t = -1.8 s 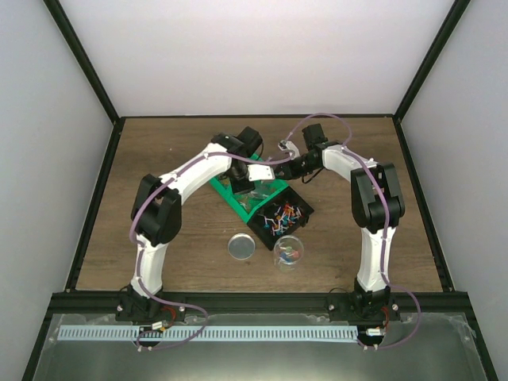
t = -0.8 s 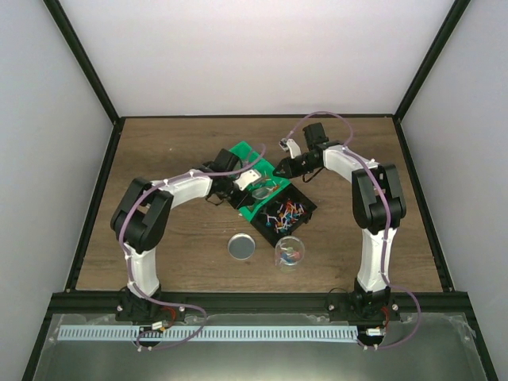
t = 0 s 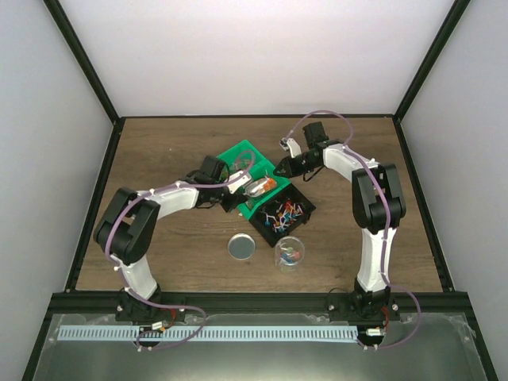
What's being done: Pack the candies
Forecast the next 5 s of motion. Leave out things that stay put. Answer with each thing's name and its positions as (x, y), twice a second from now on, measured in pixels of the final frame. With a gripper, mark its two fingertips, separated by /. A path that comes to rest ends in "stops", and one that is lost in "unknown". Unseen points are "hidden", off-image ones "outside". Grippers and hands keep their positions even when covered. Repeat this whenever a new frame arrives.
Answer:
metal scoop: (253, 189) (248, 183) (243, 189) (249, 214) (256, 237) (263, 243) (266, 246) (267, 247) (267, 245) (266, 240) (259, 216)
robot's left gripper: (246, 198)/(247, 199) (235, 192)/(236, 193) (227, 198)/(228, 200) (226, 215)/(226, 217) (236, 236)/(236, 239) (245, 239)/(244, 241) (248, 238)/(248, 240) (248, 239)/(248, 241) (249, 236)/(248, 238) (247, 236)/(247, 238) (239, 212)/(239, 214)
robot's right gripper: (276, 173)/(278, 173) (277, 170)/(280, 169) (274, 167)/(291, 165) (284, 156)/(302, 154) (289, 161)/(307, 159) (289, 161)/(307, 159) (289, 160)/(307, 158) (288, 161)/(306, 158) (289, 166)/(307, 163) (298, 178)/(314, 172) (302, 196)/(314, 195)

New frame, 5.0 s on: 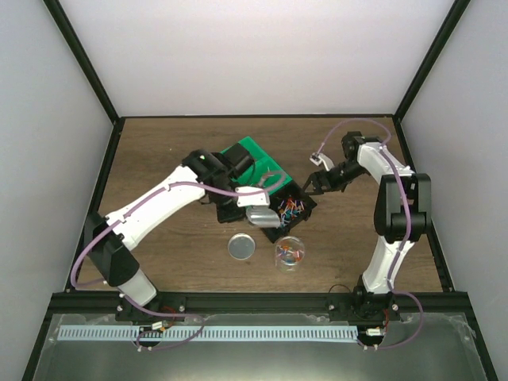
metal scoop: (260, 216) (257, 213) (250, 200) (245, 206) (246, 209) (253, 209) (257, 209) (255, 205) (250, 201) (247, 200) (245, 209)
green and black candy bins: (263, 187) (261, 188) (251, 178) (250, 178) (248, 178) stops
robot's left gripper: (241, 217)/(241, 219) (242, 218)/(242, 219) (236, 205)/(237, 206) (223, 201)/(224, 202) (224, 204)/(224, 206) (238, 210)/(238, 212) (244, 214)/(245, 215) (243, 214)/(244, 215) (236, 209)/(237, 211) (233, 210)/(234, 211) (225, 208)/(225, 210)
robot's right gripper: (302, 194)/(316, 191) (295, 203)/(306, 204) (285, 200)/(295, 202) (281, 190)/(288, 192) (275, 197)/(279, 198) (277, 199)/(278, 199) stops

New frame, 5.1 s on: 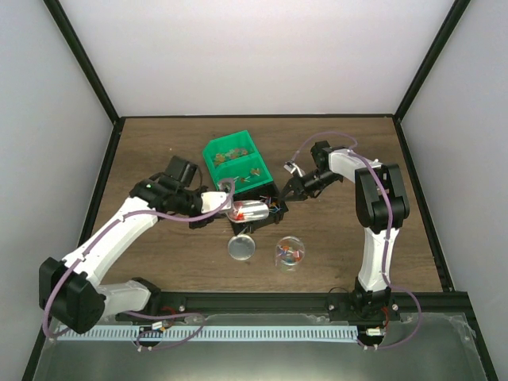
metal scoop: (245, 211) (259, 233) (265, 241) (266, 245) (267, 245) (250, 204) (237, 208) (237, 211) (241, 209) (246, 208) (252, 207)
robot's left gripper: (225, 214)/(225, 216) (240, 231)/(239, 233) (245, 237)/(244, 239) (247, 238)/(247, 240) (247, 237)/(246, 239) (231, 203)/(231, 205) (218, 210)/(219, 212) (222, 211)/(223, 213) (227, 209)/(227, 211) (235, 209)/(236, 211) (242, 210)/(243, 211)

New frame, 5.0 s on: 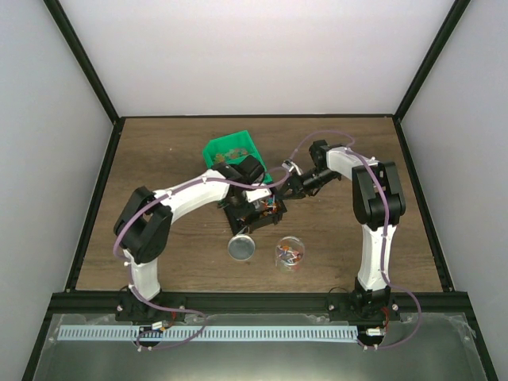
metal scoop: (252, 207) (253, 207) (251, 205) (245, 208) (242, 209) (248, 212) (256, 227) (263, 238) (266, 245) (269, 245) (267, 238)
robot's left gripper: (242, 209)/(243, 211) (242, 213)/(243, 215) (241, 211)/(242, 212) (233, 213)/(234, 215) (228, 215)/(229, 217) (226, 206)/(226, 208) (236, 228)/(235, 230) (244, 235)/(244, 238) stops
robot's right gripper: (277, 198)/(278, 199) (277, 198)/(278, 199) (277, 199)/(278, 199) (278, 199)/(279, 200) (278, 200)/(279, 200) (275, 197)/(284, 200) (275, 193)/(286, 197) (276, 192)/(287, 195) (276, 190)/(287, 193) (277, 189)/(288, 193) (277, 186)/(288, 187)

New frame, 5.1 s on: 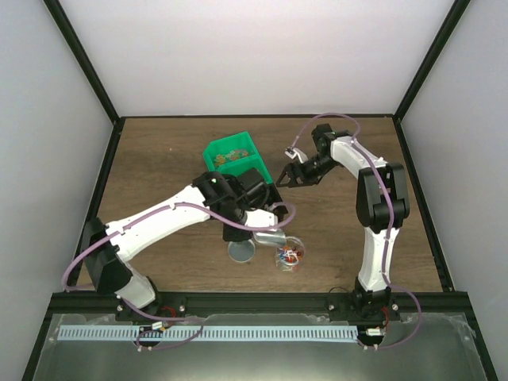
metal scoop: (267, 237) (251, 188) (231, 173) (228, 179) (230, 195) (239, 211) (250, 216) (261, 215) (270, 215) (272, 213) (267, 209)
green and black candy bins: (245, 182) (245, 182) (243, 183) (244, 186) (253, 180) stops
robot's left gripper: (247, 232)/(247, 234) (229, 191)/(230, 193) (211, 184)/(212, 186) (210, 187)/(211, 189) (212, 204)/(212, 206) (220, 208)/(220, 210) (231, 210)/(231, 212) (242, 211)/(242, 212) (253, 216)/(253, 217) (259, 217)/(260, 219) (251, 213)/(252, 214)
robot's right gripper: (277, 186)/(289, 186) (267, 198)/(279, 192) (267, 198)/(273, 195) (271, 194)/(273, 194) (281, 189)/(283, 189) (282, 190)/(284, 190) (280, 192)/(281, 192) stops

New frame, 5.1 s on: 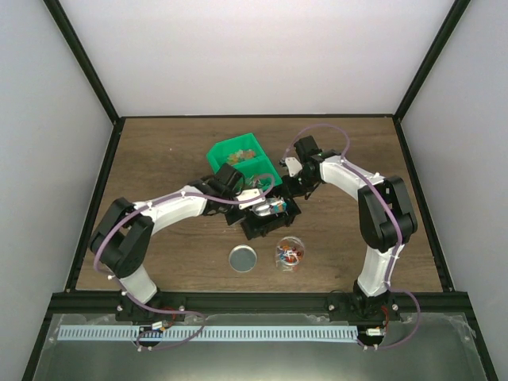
metal scoop: (265, 208) (256, 207) (252, 210) (251, 223) (256, 234) (264, 238) (266, 242) (268, 246) (257, 232) (221, 193) (196, 175)
robot's left gripper: (250, 213)/(250, 215) (240, 215)/(240, 216) (235, 212)/(236, 213) (227, 222)/(227, 224) (236, 235)/(236, 237) (245, 235)/(245, 237) (246, 237)/(246, 239) (248, 238)/(248, 240) (245, 231)/(245, 233) (212, 183)/(213, 185) (178, 195)/(179, 196)
robot's right gripper: (282, 194)/(283, 194) (272, 184)/(283, 181) (268, 180)/(288, 172) (274, 171)/(294, 163) (277, 171)/(297, 164) (278, 171)/(299, 164) (279, 170)/(300, 164) (281, 169)/(301, 163) (285, 166)/(305, 161) (301, 146)/(322, 140) (307, 135)/(331, 127)

